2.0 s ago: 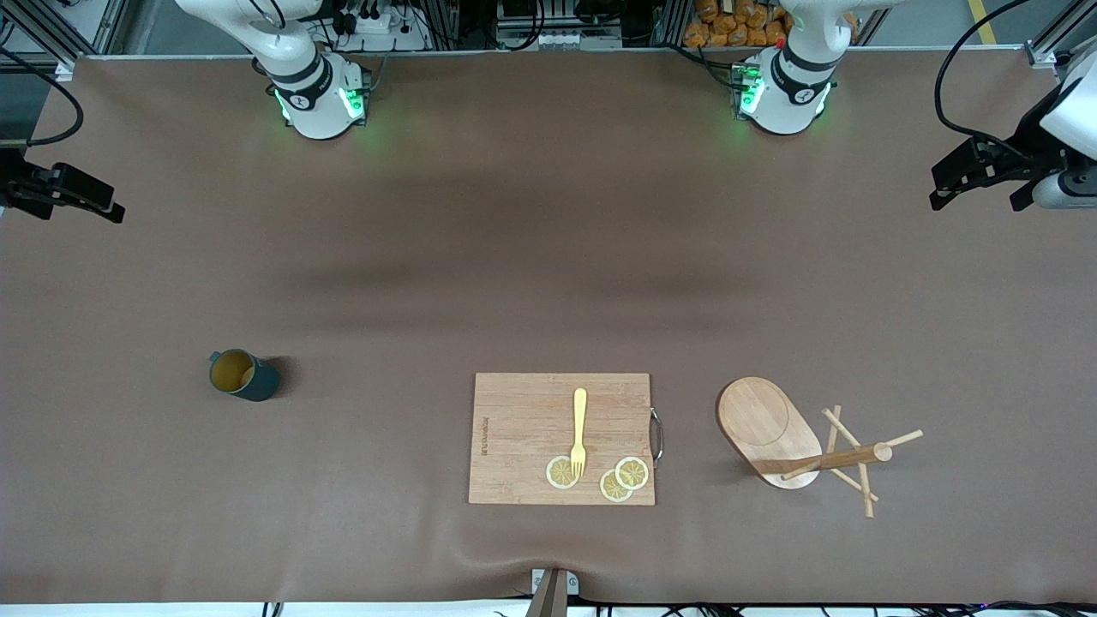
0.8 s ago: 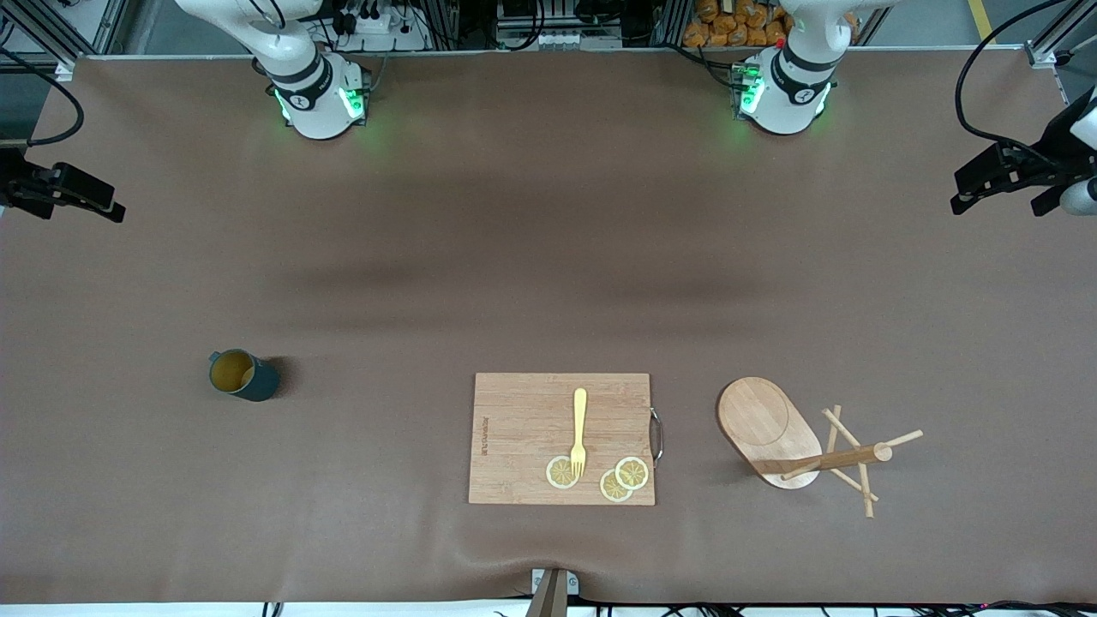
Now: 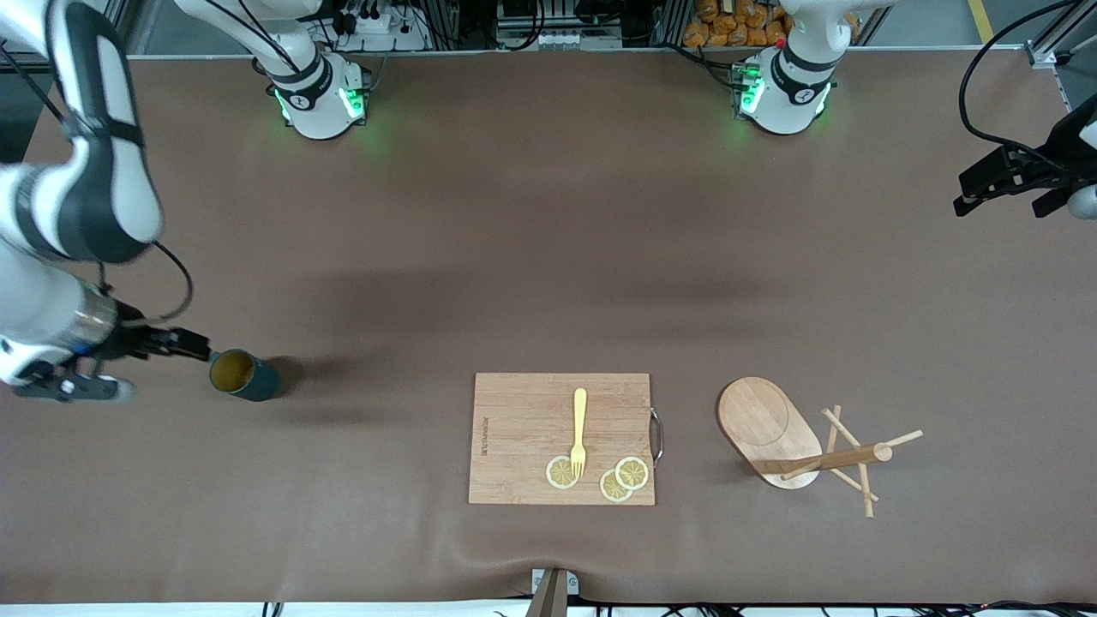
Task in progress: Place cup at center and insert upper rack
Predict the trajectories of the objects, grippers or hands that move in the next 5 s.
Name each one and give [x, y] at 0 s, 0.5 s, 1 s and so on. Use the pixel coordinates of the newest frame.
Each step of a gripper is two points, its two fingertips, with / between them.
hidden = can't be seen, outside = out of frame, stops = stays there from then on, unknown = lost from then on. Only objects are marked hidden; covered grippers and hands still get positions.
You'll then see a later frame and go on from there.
dark teal mug: [245, 375] [245, 375] [245, 375] [247, 378] [251, 383] [273, 393] [380, 370] [495, 303] [543, 260] [560, 235] [557, 231]
robot's left gripper: [959, 211]/[1031, 212] [953, 209]/[1026, 209] [942, 211]/[1014, 213] [938, 220]/[1009, 222] [934, 220]/[1005, 222] [923, 220]/[994, 222] [919, 226]/[989, 228] [923, 228]/[993, 229] [926, 225]/[996, 225] [931, 220]/[1001, 221] [922, 222]/[991, 223]
robot's right gripper: [147, 354]/[204, 356] [199, 383]/[250, 384] [218, 380]/[267, 381] [244, 379]/[281, 378] [260, 381]/[262, 380] [275, 388]/[277, 387] [384, 366]/[387, 366] [503, 301]/[505, 301] [560, 245]/[562, 245] [570, 228]/[573, 228] [572, 226]/[574, 226]

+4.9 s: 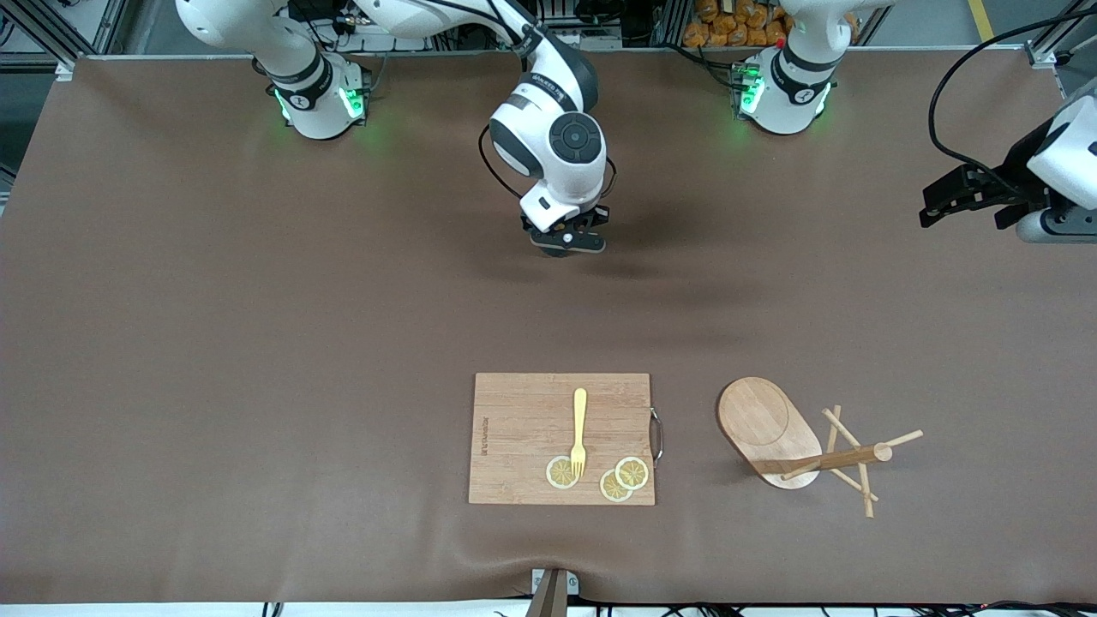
robot's left gripper: [924, 222]/[994, 223] [914, 223]/[984, 225] [914, 232]/[983, 234] [913, 233]/[983, 236] [862, 231]/[930, 226] [782, 243]/[848, 235] [703, 259]/[767, 243] [622, 252]/[680, 231] [552, 245]/[598, 222] [509, 205]/[549, 181] [500, 196]/[531, 172]
robot's right gripper: [572, 226]/[574, 226] [572, 227]/[575, 228] [574, 229]/[578, 230] [568, 228]/[591, 233] [517, 233]/[559, 236] [371, 251]/[433, 252] [167, 253]/[238, 254] [14, 264]/[86, 268] [8, 266]/[81, 269] [4, 259]/[77, 259] [19, 248]/[89, 248]

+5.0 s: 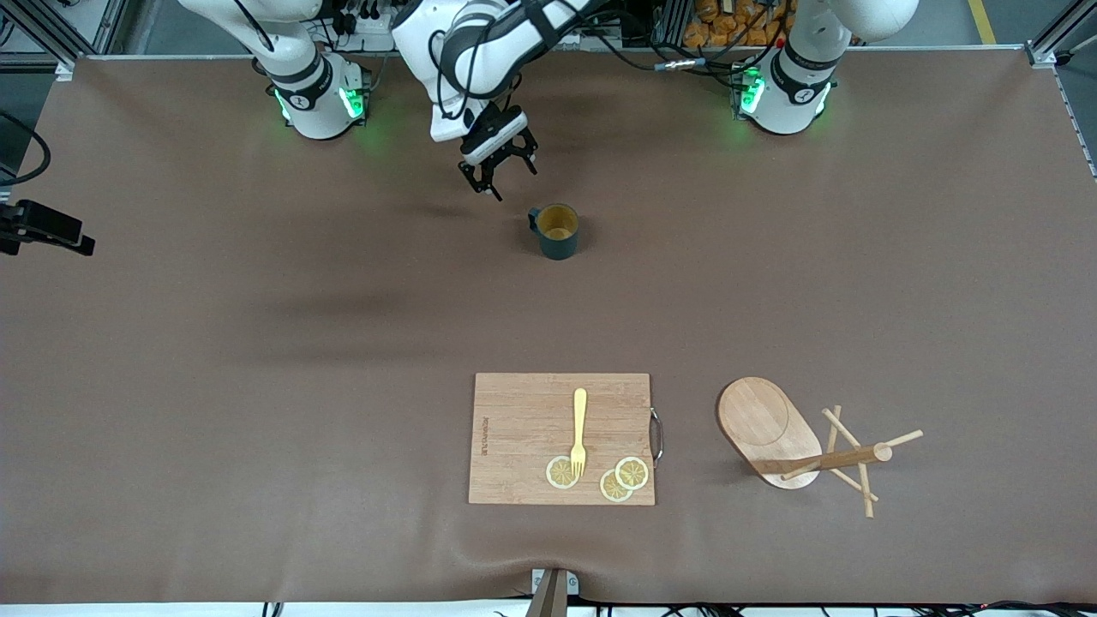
robot's left gripper: [500, 196]/[531, 171] [508, 201]/[533, 177] [519, 209]/[539, 187] [525, 213]/[543, 193] [525, 224]/[542, 204] [526, 237]/[543, 217] [532, 244]/[548, 223] [535, 245]/[548, 227] [536, 247]/[548, 230] stops

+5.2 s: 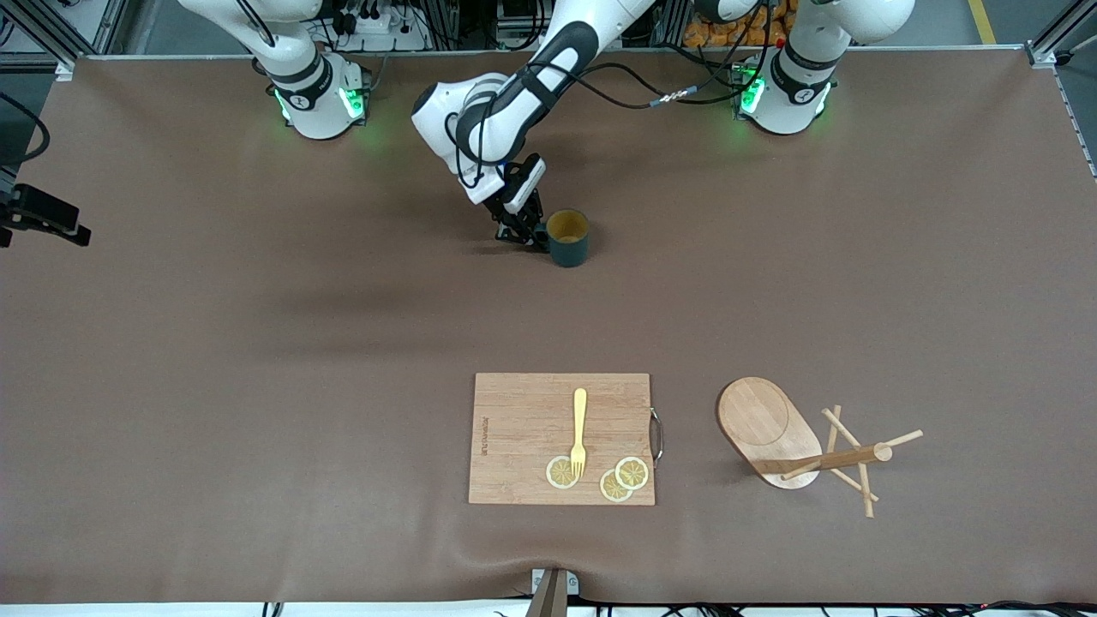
dark teal mug: [566, 238] [557, 222] [552, 220] [552, 221] [555, 221] [581, 226] [611, 248] [657, 281] [717, 314] [769, 335] [784, 349]
robot's left gripper: [538, 246]/[543, 238] [535, 244]/[538, 240] [530, 244]/[531, 242] [528, 242]/[529, 240] [528, 246]/[529, 244] [547, 256]/[549, 254] [590, 278]/[591, 276] [639, 311]/[641, 309] [703, 347]/[703, 344] [765, 370]/[766, 367] [788, 378]/[788, 376]

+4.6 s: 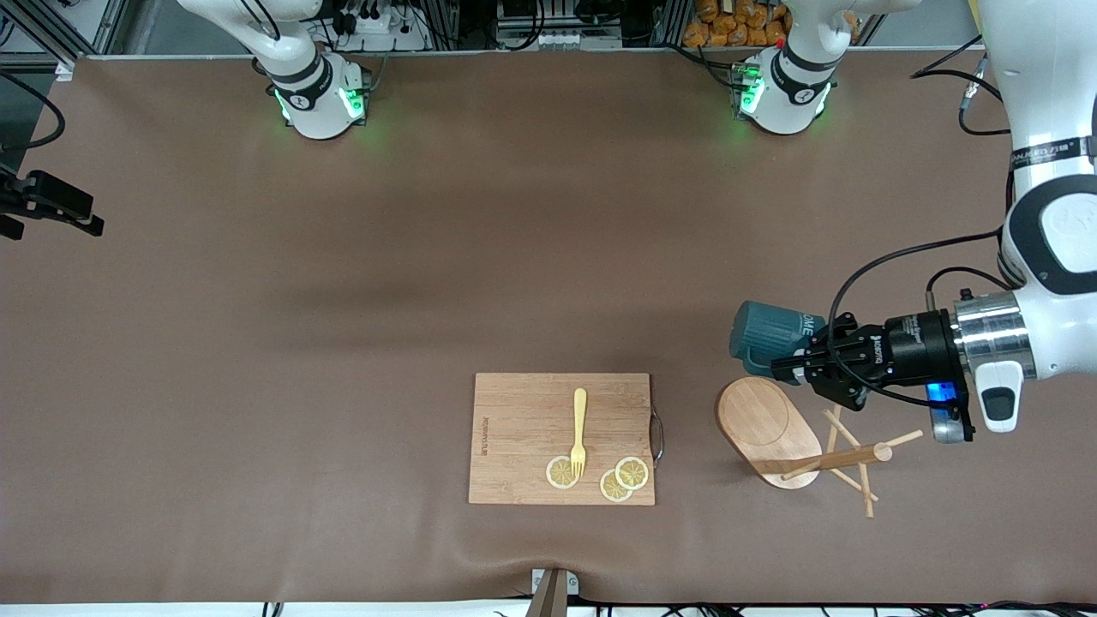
dark teal mug: [775, 339] [788, 352] [791, 360] [791, 367] [797, 376] [802, 385] [805, 395] [811, 404] [817, 412] stops
robot's left gripper: [772, 372]/[772, 370] [795, 382]/[795, 379] [795, 388]/[795, 386] [794, 396]/[794, 394] [813, 403]/[813, 401] [817, 409]/[816, 407] [824, 420]/[823, 418] [831, 426]/[830, 424] [842, 432]/[840, 430] [843, 436]/[841, 435] [846, 440]/[845, 438]

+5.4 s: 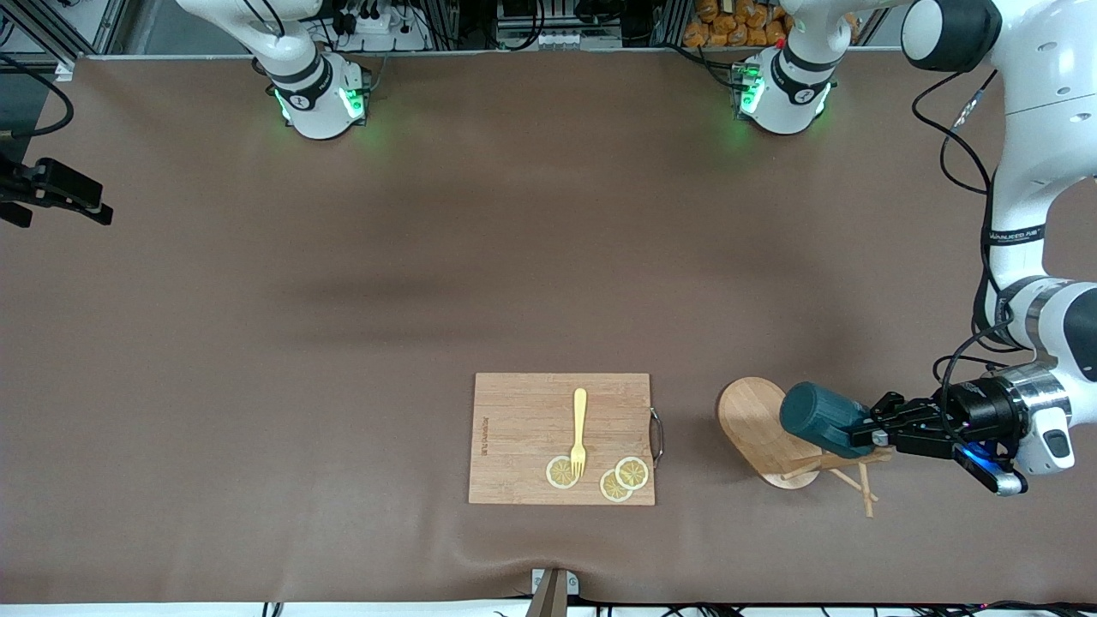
robot's left gripper: [852, 441]/[850, 439] [856, 442]/[853, 440] [873, 456]/[845, 426] [898, 457]/[858, 417] [961, 433]/[914, 398] [936, 376]/[927, 354] [929, 322]/[966, 313] [912, 281]/[968, 277] [928, 238]/[994, 230] [918, 218]/[985, 211] [939, 196]/[1007, 187]
robot's right gripper: [32, 220]/[107, 217] [25, 221]/[101, 219] [24, 239]/[99, 238] [30, 244]/[105, 243] [45, 255]/[116, 253] [56, 237]/[126, 235] [68, 225]/[138, 221] stops

